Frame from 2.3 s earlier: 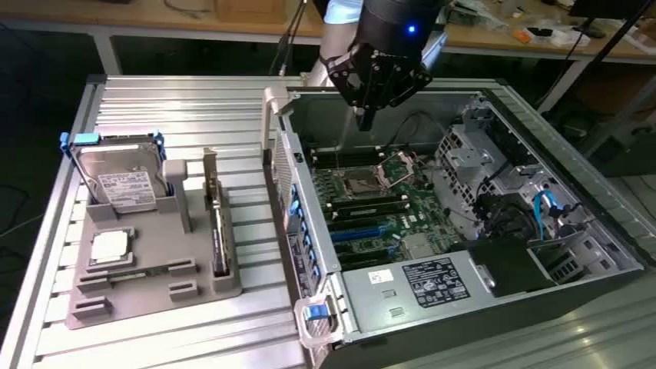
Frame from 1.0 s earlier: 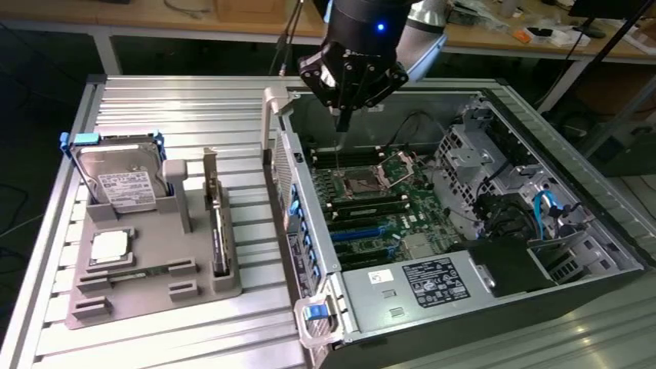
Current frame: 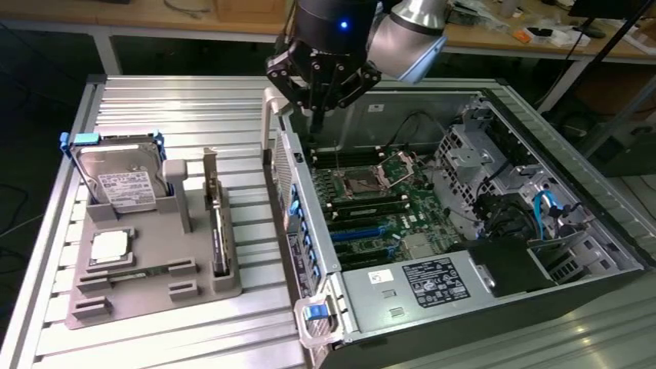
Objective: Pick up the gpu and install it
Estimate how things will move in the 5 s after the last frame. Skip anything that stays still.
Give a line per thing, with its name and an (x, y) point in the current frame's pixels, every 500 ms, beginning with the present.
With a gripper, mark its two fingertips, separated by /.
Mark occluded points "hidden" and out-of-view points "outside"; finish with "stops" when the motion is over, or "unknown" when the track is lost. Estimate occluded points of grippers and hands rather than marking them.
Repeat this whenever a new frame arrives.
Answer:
gripper: (315, 126)/(315, 126) (307, 126)/(306, 126) (302, 126)/(301, 126) (297, 127)/(297, 127) (290, 127)/(290, 127) (278, 128)/(278, 128) (268, 128)/(267, 128) (252, 129)/(252, 129) (240, 130)/(239, 130) (227, 130)/(226, 130) (213, 131)/(212, 131)

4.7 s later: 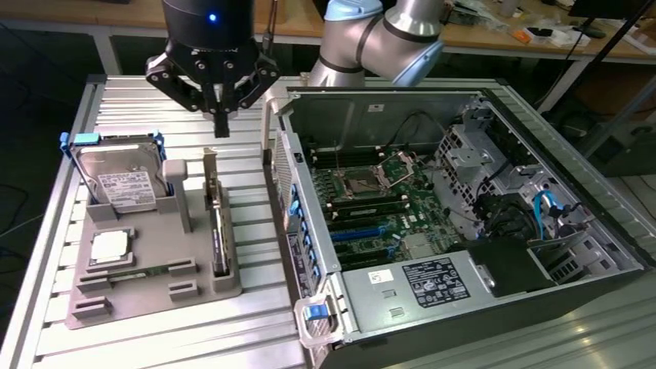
gripper: (222, 131)/(221, 131) (208, 131)/(207, 132) (202, 132)/(201, 132) (202, 132)/(201, 132) (202, 132)/(201, 132) (204, 132)/(199, 132) (212, 131)/(190, 133) (218, 133)/(183, 136) (219, 139)/(184, 142) (219, 150)/(185, 154) (220, 158)/(187, 162)

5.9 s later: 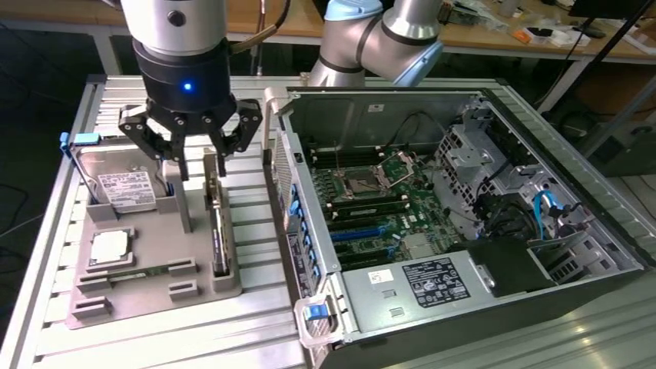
gripper: (221, 171)/(189, 175) (222, 177)/(190, 181) (223, 183)/(191, 188) (224, 192)/(192, 196) (224, 199)/(193, 203) (225, 205)/(195, 210) (226, 210)/(196, 215) (228, 214)/(199, 219) (232, 218)/(204, 223) (233, 221)/(205, 226) (233, 223)/(205, 228)

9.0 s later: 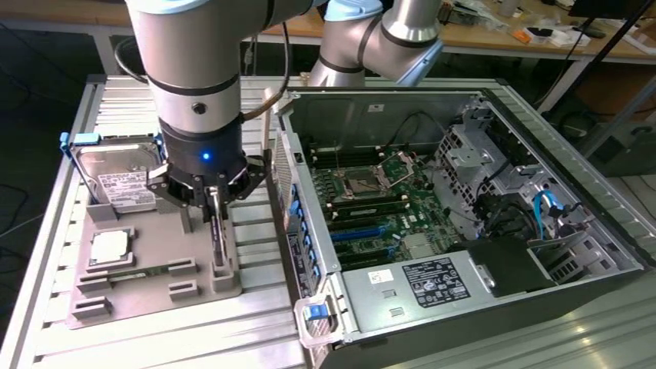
graphics card: (216, 215) (215, 207) (214, 194) (213, 182) (212, 172) (210, 156) (209, 141) (207, 128) (205, 117) (210, 114) (220, 114)
gripper: (224, 211)/(211, 213) (223, 202)/(209, 204) (221, 191)/(207, 193) (220, 180)/(205, 182) (219, 166)/(203, 168) (217, 152)/(201, 154) (216, 138)/(199, 139) (214, 120)/(196, 121) (213, 109)/(195, 110) (214, 108)/(195, 110) (229, 108)/(211, 110)

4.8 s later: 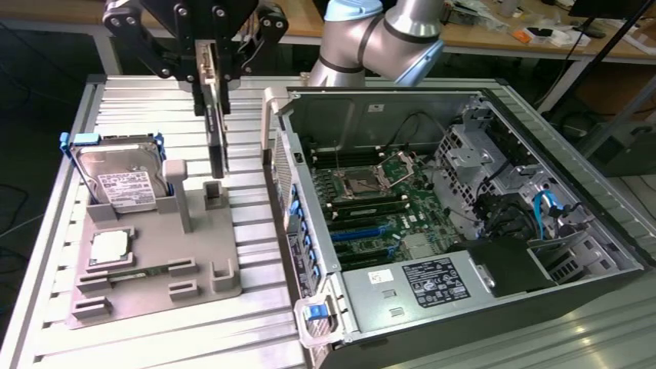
graphics card: (214, 114) (229, 114) (243, 114) (256, 114) (269, 114) (281, 114) (293, 114) (305, 115) (318, 116) (327, 116) (334, 117)
gripper: (222, 108)/(204, 110) (238, 108)/(220, 109) (251, 108)/(234, 109) (264, 108)/(247, 109) (276, 108)/(260, 109) (288, 108)/(271, 109) (299, 107)/(283, 109) (309, 107)/(293, 109) (319, 107)/(303, 109) (330, 108)/(315, 109) (339, 108)/(324, 109)

